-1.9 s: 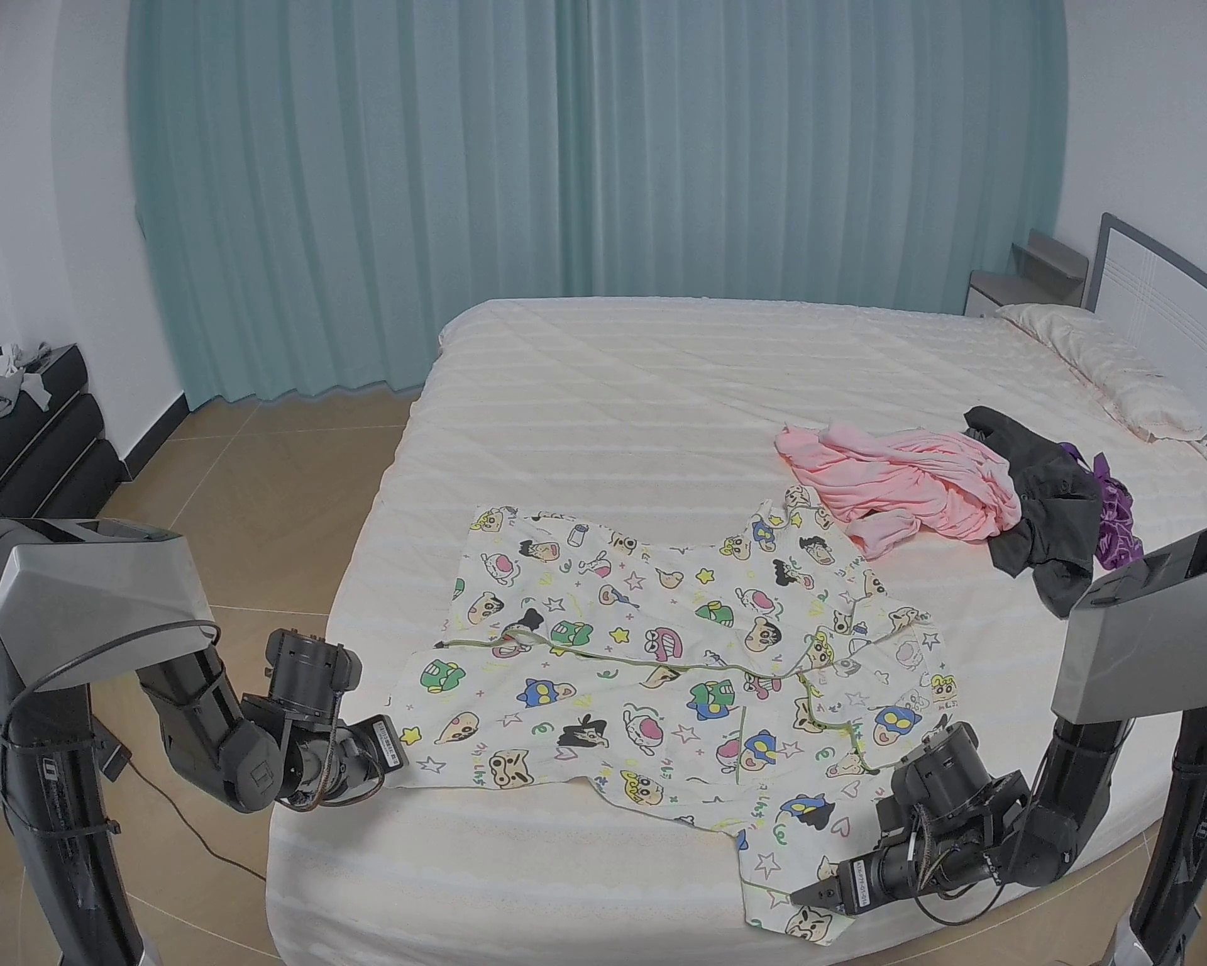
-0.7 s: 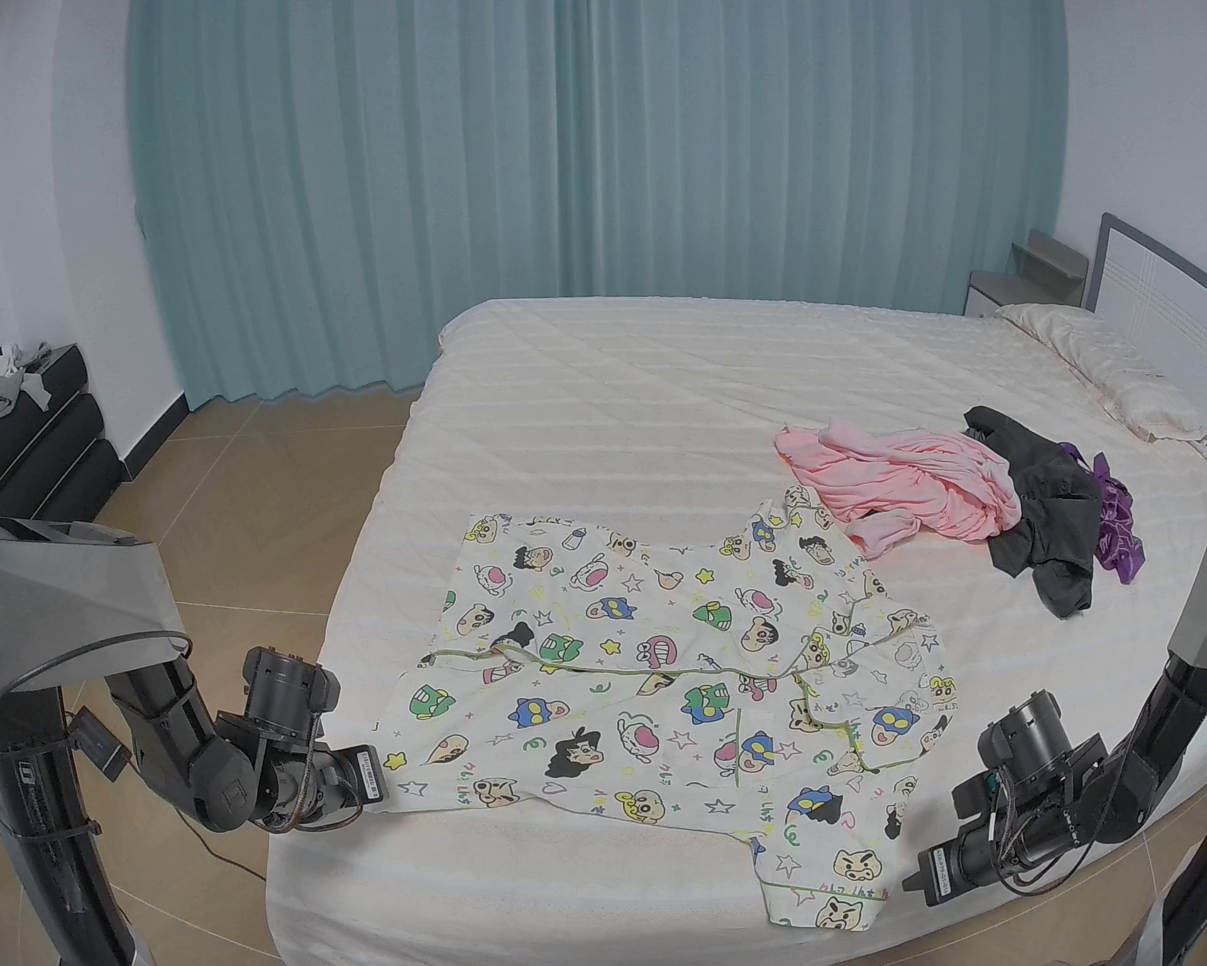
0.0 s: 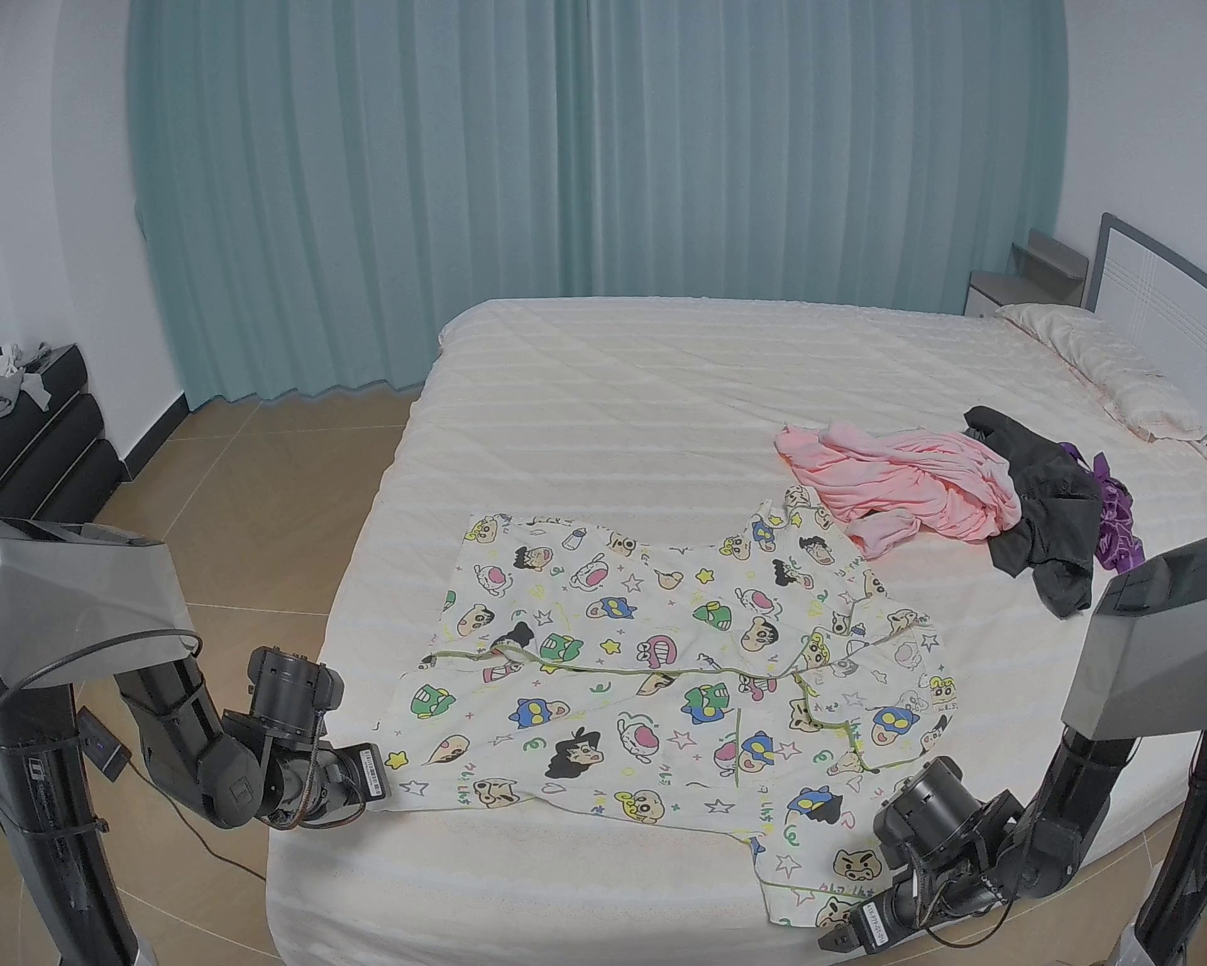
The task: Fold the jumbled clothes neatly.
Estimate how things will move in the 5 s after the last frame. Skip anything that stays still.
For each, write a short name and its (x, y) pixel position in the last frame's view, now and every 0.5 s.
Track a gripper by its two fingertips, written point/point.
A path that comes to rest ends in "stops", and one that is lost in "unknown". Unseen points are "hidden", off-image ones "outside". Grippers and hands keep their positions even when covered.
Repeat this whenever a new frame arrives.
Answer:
cartoon print pajama shirt: (692, 687) (691, 689) (691, 691) (683, 709) (675, 733) (673, 741) (673, 742) (674, 750) (675, 761) (675, 768) (677, 794)
robot's left gripper: (362, 779)/(366, 779) (359, 779)/(363, 778) (358, 779)/(362, 778) (347, 803)/(351, 803) (343, 854)/(347, 855) (310, 863)/(390, 877) (305, 793)/(383, 771) (312, 775)/(385, 743) (327, 789)/(397, 755) (336, 796)/(404, 759) (337, 805)/(406, 769)
robot's right gripper: (823, 938)/(906, 896) (807, 922)/(883, 888) (862, 903)/(866, 901) (914, 926)/(919, 923) (926, 931)/(930, 928) (897, 951)/(964, 913) (879, 820)/(961, 811) (861, 632)/(927, 671) (856, 572)/(913, 614) (850, 561)/(905, 602) (838, 576)/(893, 609)

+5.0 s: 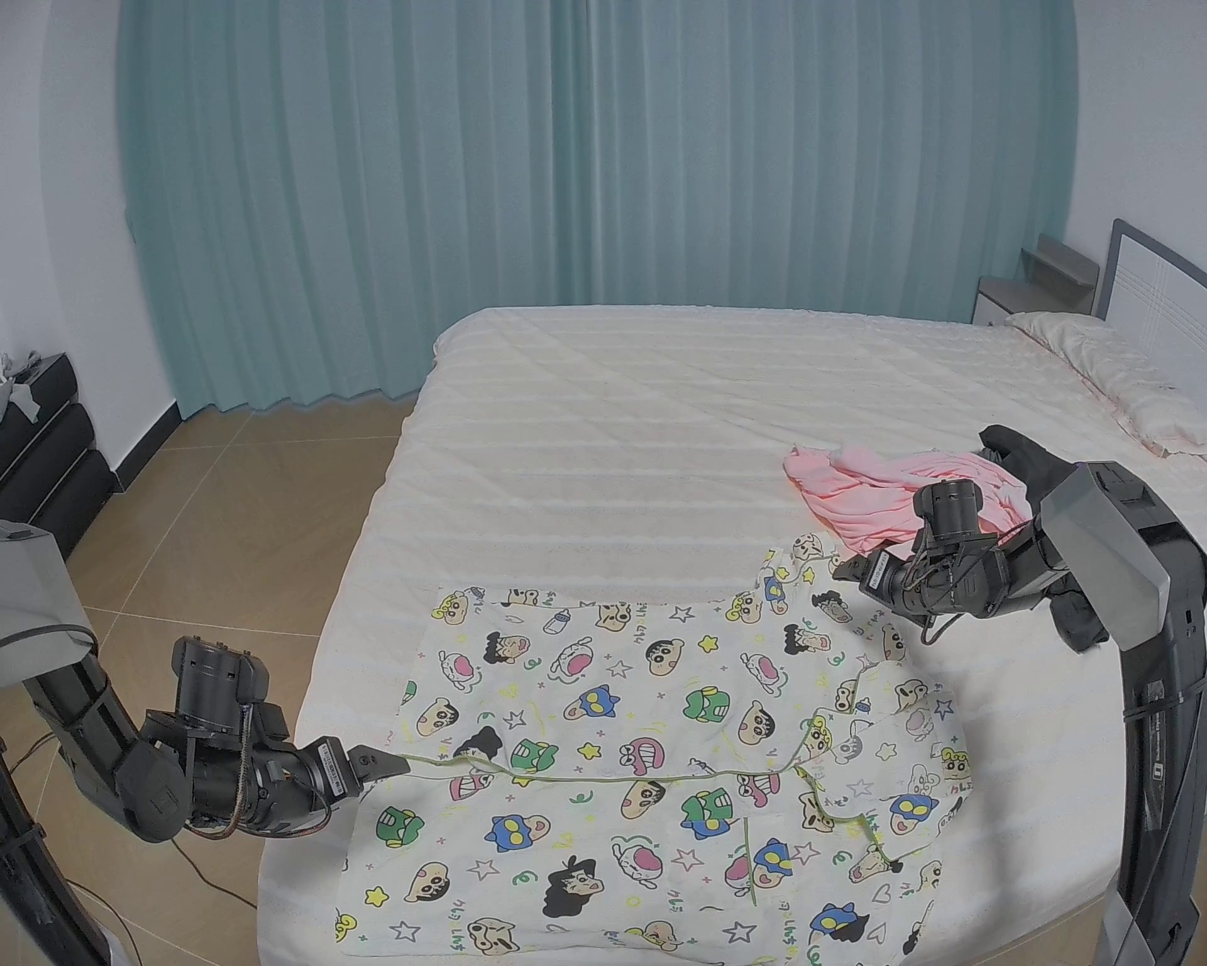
cartoon print pajama shirt: (677, 794) (677, 794) (677, 794) (677, 794) (673, 741) (667, 680) (666, 663) stops
robot's left gripper: (337, 805)/(406, 769) (339, 807)/(407, 772) (338, 805)/(407, 770) (337, 811)/(406, 776) (329, 842)/(401, 812) (324, 862)/(401, 839) (334, 840)/(408, 806) (349, 817)/(425, 782) (379, 783)/(410, 765) (385, 760)/(389, 758) (376, 712)/(379, 709)
robot's right gripper: (838, 576)/(893, 609) (856, 602)/(868, 609) (895, 611)/(897, 612) (910, 621)/(912, 622) (944, 679)/(946, 681) (925, 743)/(931, 746) (875, 782)/(938, 803) (861, 788)/(924, 805) (859, 807)/(923, 821) (847, 790)/(913, 804) (836, 768)/(905, 777)

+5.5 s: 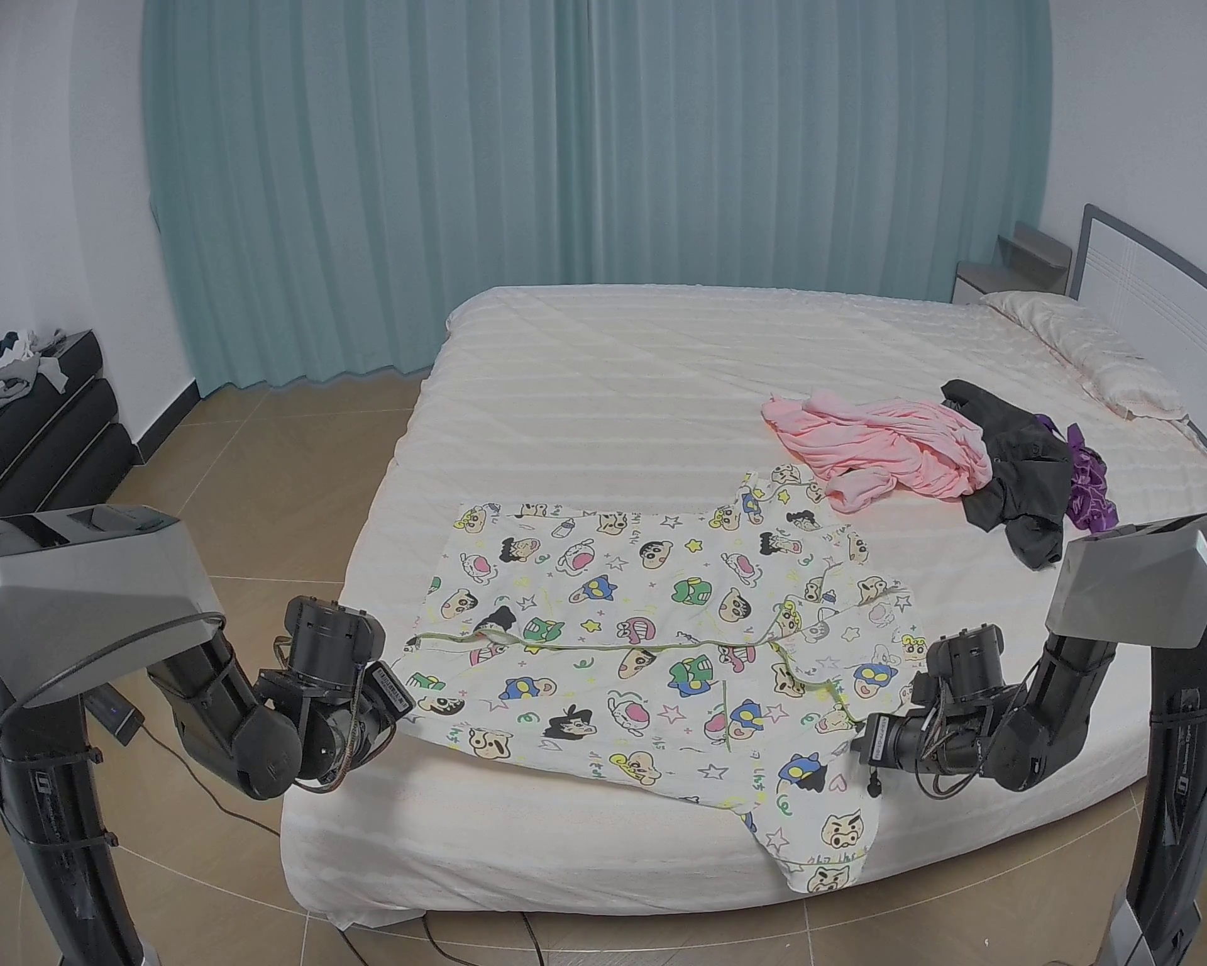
cartoon print pajama shirt: (675, 655) (679, 637) (681, 627) (681, 628) (681, 629) (679, 635) (678, 640) (675, 651) (669, 679) (666, 705) (668, 704)
robot's left gripper: (377, 705)/(380, 703) (382, 687)/(385, 685) (391, 691)/(394, 689) (393, 696)/(397, 694) (395, 698)/(398, 695) (394, 698)/(397, 695) (392, 702)/(396, 700) (374, 742)/(378, 740) (363, 794)/(367, 793) (366, 843)/(370, 843) (388, 776)/(392, 776)
robot's right gripper: (858, 737)/(863, 738) (879, 656)/(882, 657) (890, 663)/(948, 685) (881, 718)/(940, 737) (833, 757)/(897, 766) (814, 767)/(880, 773) (856, 772)/(860, 773) (889, 800)/(893, 801) (922, 841)/(926, 841) (948, 870)/(952, 870) (947, 803)/(950, 803)

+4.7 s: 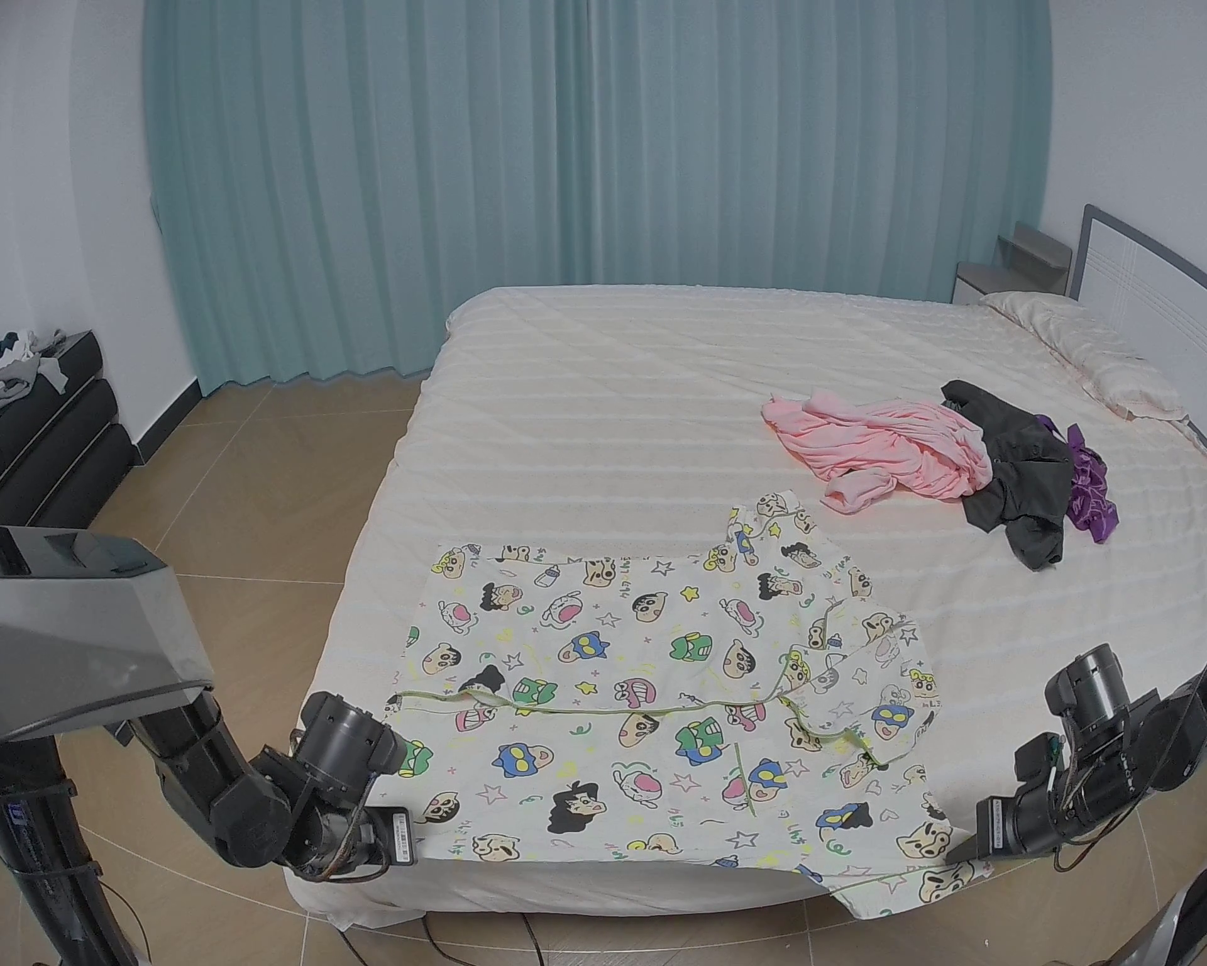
cartoon print pajama shirt: (666, 713) (666, 693) (663, 672) (662, 663) stops
robot's left gripper: (378, 831)/(382, 832) (392, 746)/(396, 745) (397, 701)/(400, 699) (411, 685)/(415, 683) (420, 681)/(424, 680) (380, 693)/(446, 650) (347, 712)/(399, 648) (331, 714)/(379, 644) stops
robot's right gripper: (950, 853)/(954, 853) (943, 776)/(947, 777) (926, 715)/(930, 717) (907, 689)/(910, 691) (893, 671)/(896, 673) (866, 624)/(913, 676) (864, 645)/(909, 712) (836, 658)/(881, 723) (842, 660)/(889, 724) (844, 671)/(892, 733) (872, 697)/(875, 700)

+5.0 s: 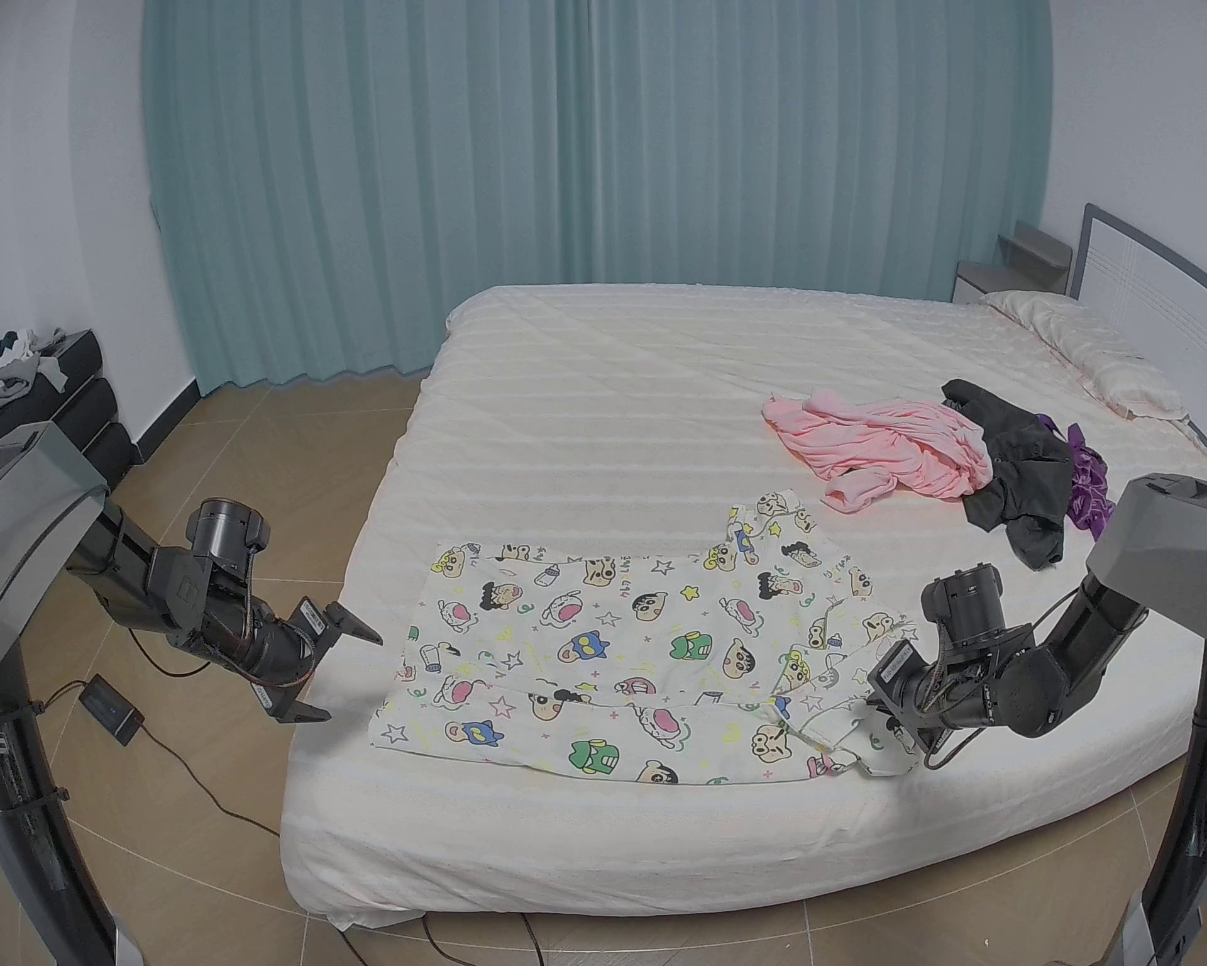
cartoon print pajama shirt: (662, 660) (662, 660) (662, 660) (662, 660) (662, 660) (662, 659) (663, 671) (665, 687) (665, 702) (651, 711) (605, 716)
robot's left gripper: (329, 714)/(378, 645) (329, 715)/(378, 645) (329, 715)/(378, 646) (329, 718)/(378, 648) (332, 721)/(381, 652) (332, 723)/(381, 654) (337, 728)/(384, 657) (336, 727)/(384, 656) (339, 732)/(388, 662) (345, 743)/(397, 675) (339, 725)/(394, 662)
robot's right gripper: (872, 697)/(875, 700) (877, 689)/(880, 691) (853, 690)/(900, 736) (841, 685)/(902, 749) (708, 669)/(775, 727) (679, 664)/(750, 710) (682, 650)/(751, 700) (699, 634)/(772, 690) (767, 622)/(834, 683) (804, 619)/(867, 682) (812, 629)/(874, 691)

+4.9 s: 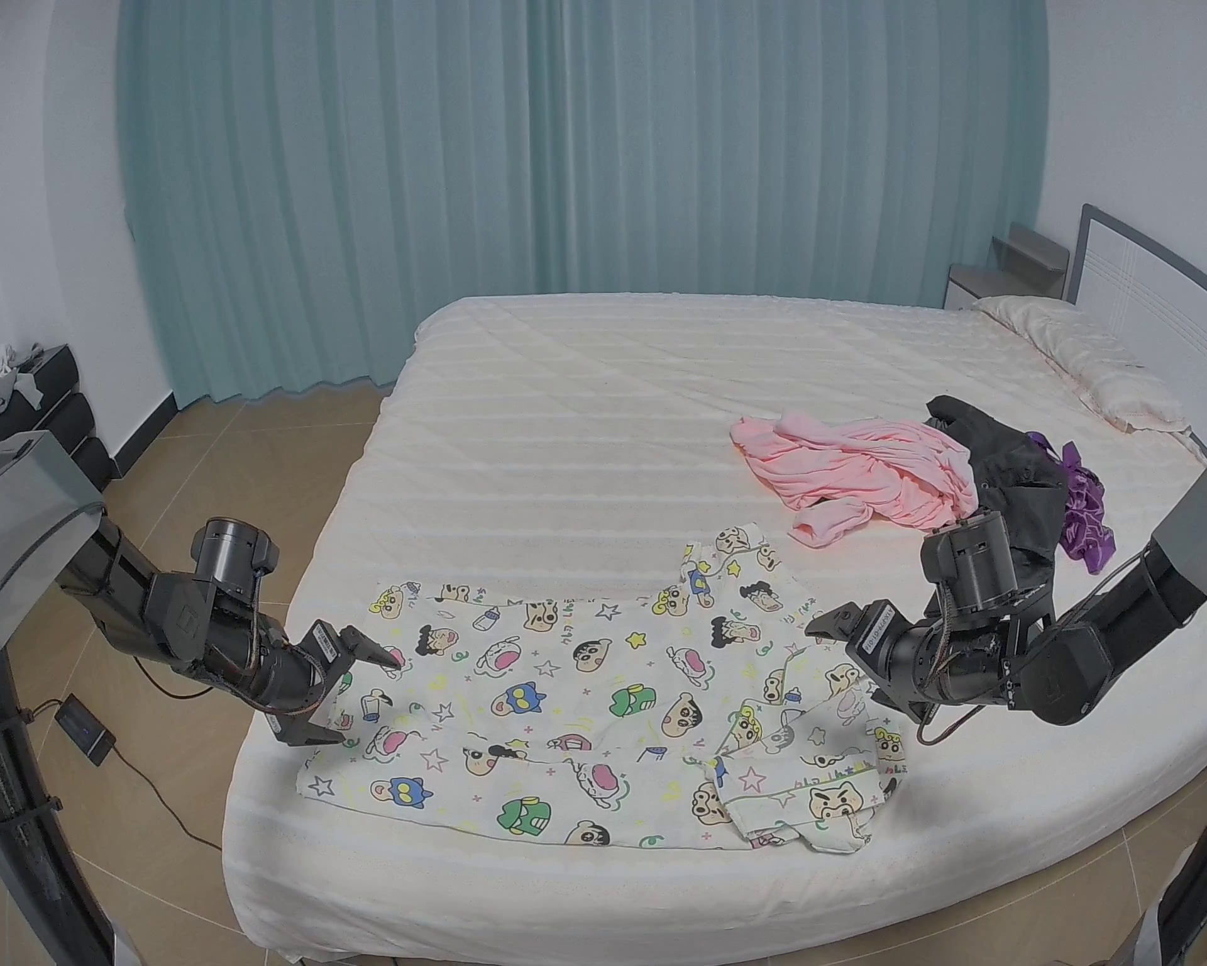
robot's left gripper: (342, 735)/(395, 668) (303, 703)/(368, 694) (307, 756)/(368, 763) (324, 769)/(334, 770) (313, 789)/(316, 790) (281, 791)/(337, 804) (287, 722)/(346, 722) (302, 733)/(358, 736) (315, 740)/(370, 743) (345, 740)/(347, 740) (337, 728)/(340, 728)
robot's right gripper: (812, 630)/(874, 692) (817, 643)/(881, 702) (823, 667)/(887, 724) (823, 671)/(887, 727) (823, 676)/(887, 731) (836, 700)/(902, 742) (846, 739)/(905, 747) (811, 756)/(862, 756) (799, 771)/(843, 769) (823, 756)/(825, 756) (826, 737)/(834, 737)

